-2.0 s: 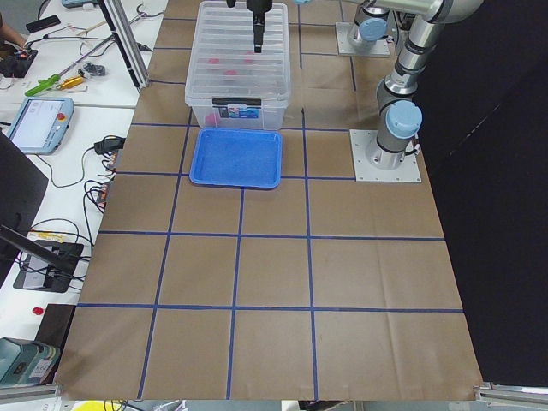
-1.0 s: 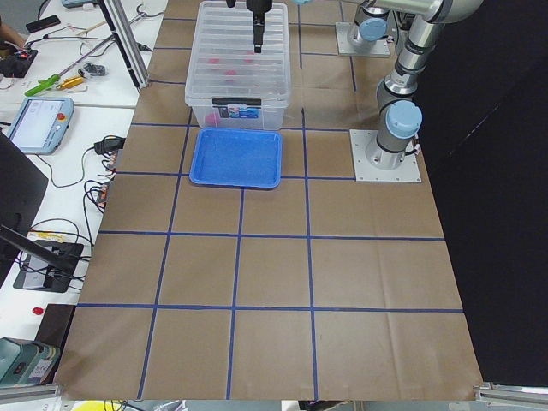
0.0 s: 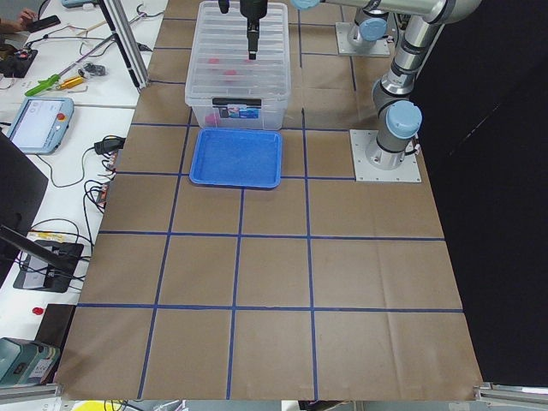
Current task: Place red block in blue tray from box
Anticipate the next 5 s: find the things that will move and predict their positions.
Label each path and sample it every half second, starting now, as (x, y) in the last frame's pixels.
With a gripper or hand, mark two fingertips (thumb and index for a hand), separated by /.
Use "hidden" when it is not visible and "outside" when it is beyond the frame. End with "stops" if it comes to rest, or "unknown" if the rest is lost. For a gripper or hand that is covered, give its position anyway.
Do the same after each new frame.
clear plastic box lid: (239, 50) (239, 50) (239, 50) (239, 50) (239, 50) (239, 50) (239, 49) (239, 49) (239, 48) (240, 40) (241, 32)
human hand: (32, 19)/(37, 16) (27, 31)/(32, 30) (22, 43)/(27, 44) stops
robot's right gripper: outside outside outside outside outside outside (253, 3)/outside (255, 8)/outside (252, 7)/outside (253, 2)/outside outside

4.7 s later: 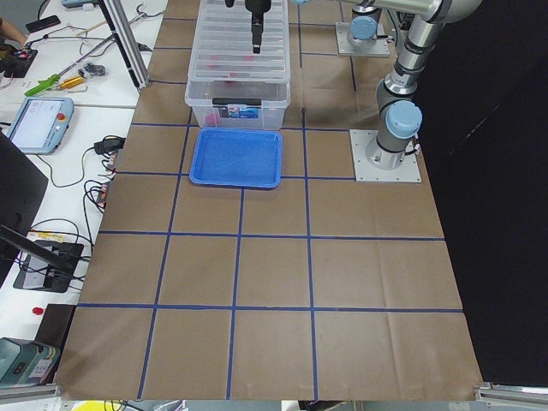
clear plastic box lid: (241, 35) (241, 30) (242, 25) (242, 20) stops
human hand: (23, 45)/(28, 45) (23, 45)/(28, 45) (23, 45)/(28, 46) (23, 45)/(27, 46) (27, 35)/(32, 34) (31, 23)/(36, 22) (35, 20)/(41, 17) (39, 17)/(45, 14) (36, 17)/(42, 15) (37, 17)/(43, 15) (41, 17)/(48, 15)
robot's left gripper: (256, 54)/(257, 37) (256, 58)/(257, 42) (255, 65)/(255, 49) (253, 67)/(258, 50) (250, 69)/(269, 57) (253, 69)/(277, 68) (251, 81)/(273, 82) (242, 91)/(264, 91) (237, 100)/(258, 100) (233, 105)/(254, 105) (235, 107)/(254, 107)

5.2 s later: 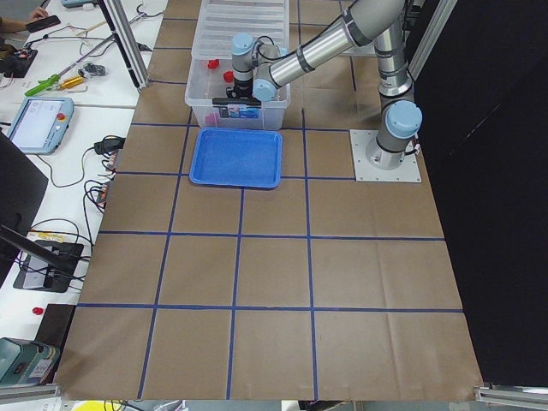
clear plastic box lid: (242, 20) (242, 20) (242, 20) (242, 20) (242, 20) (242, 20) (242, 20) (242, 21) (242, 23) (241, 28) (240, 36)
red block: hidden hidden (241, 81) (241, 99) (242, 126) (243, 154) (243, 158) stops
human hand: (41, 17)/(48, 15) (39, 17)/(46, 15) (37, 16)/(44, 13) (31, 23)/(38, 21) (24, 35)/(30, 34) (17, 46)/(22, 48) stops
robot's left gripper: (238, 108)/(252, 108) (239, 105)/(247, 105) (239, 80)/(247, 81) (235, 108)/(245, 107) (236, 142)/(245, 142) (240, 154)/(248, 153) (236, 154)/(250, 154) (233, 134)/(257, 131) (239, 91)/(265, 86) (243, 79)/(266, 69) (250, 70)/(260, 53)

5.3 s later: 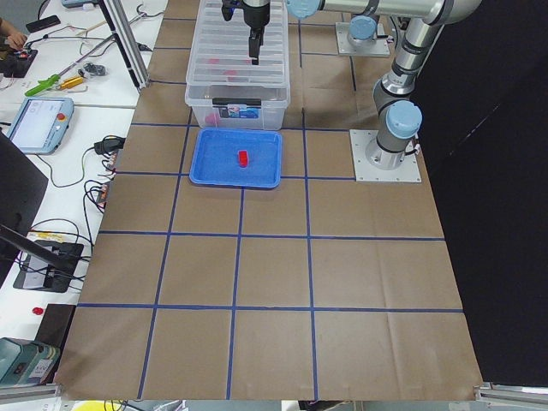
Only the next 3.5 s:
robot's right gripper: outside (257, 6)/outside outside outside outside outside stops

